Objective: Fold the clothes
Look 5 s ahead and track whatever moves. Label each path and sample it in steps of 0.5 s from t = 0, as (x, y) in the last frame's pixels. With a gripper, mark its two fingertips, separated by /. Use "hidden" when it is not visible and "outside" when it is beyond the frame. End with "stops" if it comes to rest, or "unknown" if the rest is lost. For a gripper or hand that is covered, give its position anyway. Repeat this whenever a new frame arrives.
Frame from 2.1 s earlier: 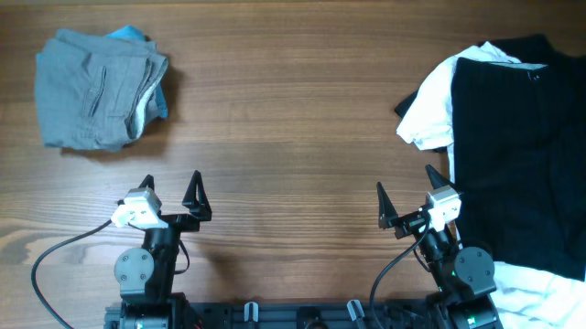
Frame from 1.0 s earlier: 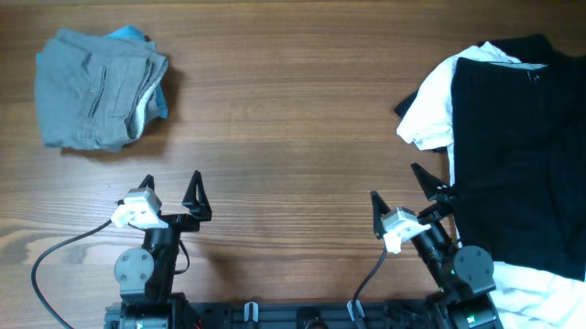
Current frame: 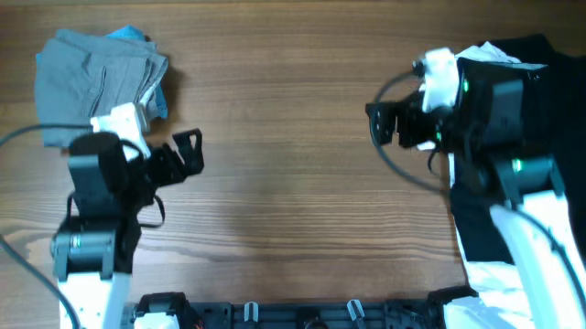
black shorts: (536, 164) (536, 164) (536, 164) (538, 160) (524, 154) (441, 157) (359, 160) (320, 163) (275, 168) (272, 169) (286, 171)
robot's left gripper: (154, 144)/(198, 133) (171, 144)/(212, 133) (173, 144)/(214, 134) (173, 144)/(214, 134) (166, 133)/(209, 125) (83, 110)/(143, 95) (247, 103)/(279, 113) (252, 141)/(252, 141) (153, 156)/(174, 146) (196, 105)/(217, 102) (230, 107)/(238, 107)
robot's right gripper: (366, 112)/(411, 99) (461, 81)/(493, 99) (445, 82)/(471, 94) (474, 86)/(474, 86) (458, 32)/(458, 32) (242, 144)/(274, 121) (380, 85)/(416, 93) (379, 92)/(416, 99) (377, 100)/(401, 106) (374, 172)/(379, 174) (409, 164)/(429, 169)

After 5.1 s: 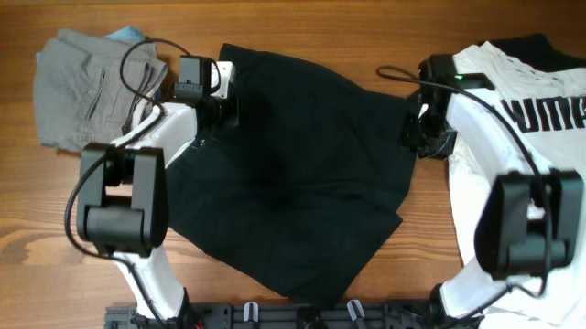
black shorts: (289, 172) (269, 166) (251, 161) (252, 157) (267, 149) (284, 140) stops
robot's left gripper: (236, 109)/(239, 109) (180, 108)/(186, 105) (172, 96)/(196, 89) (167, 105)/(195, 97) (166, 106)/(195, 97) (163, 107)/(198, 96) (163, 121)/(191, 115) (187, 131)/(207, 130) (197, 126)/(197, 126) (192, 107)/(192, 107) (190, 102)/(190, 102)
robot's right gripper: (403, 147)/(425, 153) (383, 113)/(404, 121) (351, 98)/(370, 102) (373, 72)/(387, 76) (362, 78)/(370, 78) (393, 23)/(409, 29) (396, 65)/(416, 73) (397, 150)/(404, 153) (395, 161)/(402, 164) (398, 178)/(404, 181) (394, 164)/(395, 164)

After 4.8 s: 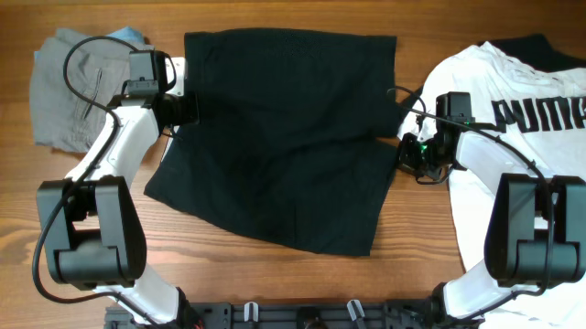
black shorts: (284, 138) (279, 134) (280, 134) (281, 129) (287, 123) (295, 118) (295, 121) (292, 126) (289, 131) stops
robot's left gripper: (191, 108)/(191, 108) (174, 88)/(184, 87) (163, 137)/(191, 133) (151, 169)/(178, 163) (152, 172)/(182, 164) (185, 196)/(199, 190) (190, 192)/(190, 192) (167, 178)/(178, 172) (183, 169)/(201, 163) (200, 165)/(200, 165) (196, 155)/(196, 155)
robot's right gripper: (394, 163)/(396, 164) (394, 162)/(395, 163) (391, 171)/(406, 179) (380, 169)/(393, 174) (408, 107)/(423, 118) (398, 165)/(416, 178) (402, 202)/(405, 205) (414, 156)/(417, 158) (404, 173)/(418, 183) (404, 170)/(418, 178) (395, 186)/(400, 189)

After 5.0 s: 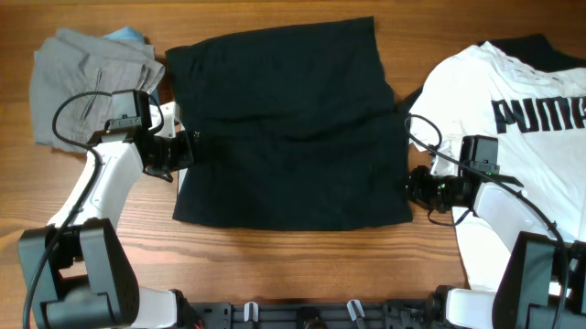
black shorts: (289, 130) (287, 125) (289, 130) (289, 129) (289, 129) (287, 129) (293, 133) (311, 132) (321, 135) (327, 137) (327, 138)
robot's left gripper: (196, 155)/(196, 155) (188, 148)/(188, 148) (173, 191)/(195, 182) (192, 210)/(192, 210) (181, 195)/(181, 195) (180, 194)/(180, 194) (172, 193)/(172, 193) (164, 196)/(164, 196) (179, 178)/(188, 173) (246, 151)/(267, 149) (267, 159)/(267, 159)
robot's right gripper: (395, 186)/(400, 189) (391, 168)/(395, 171) (395, 191)/(409, 205) (398, 209)/(419, 229) (397, 202)/(404, 211) (391, 211)/(393, 213) (446, 148)/(447, 149) (458, 54)/(459, 54) (412, 45)/(412, 46) (410, 55)/(411, 55) (414, 56)/(414, 56)

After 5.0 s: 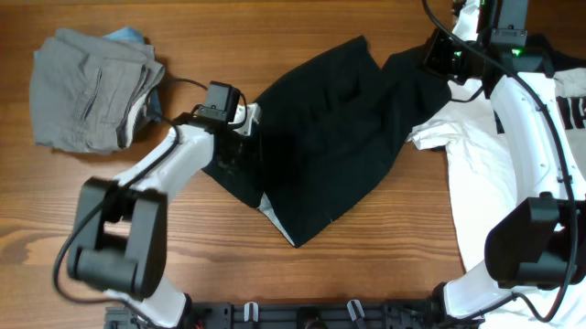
black shorts: (327, 138) (335, 145) (343, 153) (351, 160) (357, 164) (351, 163) (332, 154) (325, 150) (307, 137) (273, 129) (276, 127)
robot's left gripper: (267, 159)/(267, 159) (252, 171)/(252, 171) (285, 202)/(285, 202) (314, 256)/(334, 266) (249, 186)/(256, 185) (231, 152)/(231, 152) (205, 89)/(209, 88) (263, 186)/(279, 185) (213, 151)/(213, 151) (189, 141)/(202, 137) (172, 148)/(195, 141)
robot's right gripper: (414, 56)/(414, 56) (424, 50)/(425, 50) (420, 41)/(420, 41) (487, 78)/(508, 92) (449, 74)/(471, 84) (387, 88)/(409, 91) (367, 122)/(393, 125) (366, 119)/(392, 122) (370, 117)/(397, 120) (367, 142)/(394, 146) (356, 143)/(357, 143)

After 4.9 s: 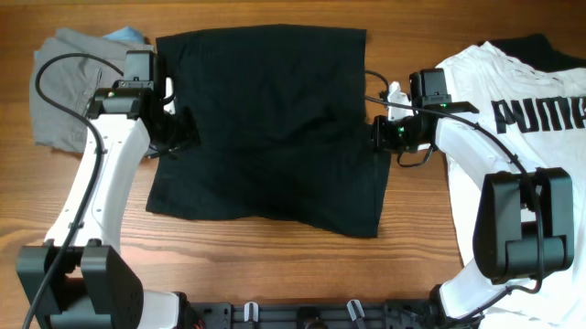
black shorts: (273, 129) (287, 119) (293, 116) (292, 116) (290, 113) (289, 113) (289, 113) (290, 115) stops
robot's left gripper: (172, 145)/(195, 138) (169, 159)/(200, 150) (181, 192)/(206, 184) (200, 202)/(200, 201) (188, 146)/(188, 146) (198, 146)/(198, 146) (198, 150)/(199, 150) (194, 154)/(203, 151) (185, 190)/(211, 181) (195, 205)/(206, 202) (202, 191)/(202, 191)
robot's right gripper: (363, 142)/(364, 142) (389, 95)/(389, 95) (383, 94)/(410, 105) (383, 121)/(413, 130) (382, 127)/(413, 136) (378, 146)/(412, 157) (372, 151)/(373, 151) (376, 101)/(387, 103) (387, 129)/(420, 141) (389, 149)/(425, 167) (386, 189)/(415, 204)

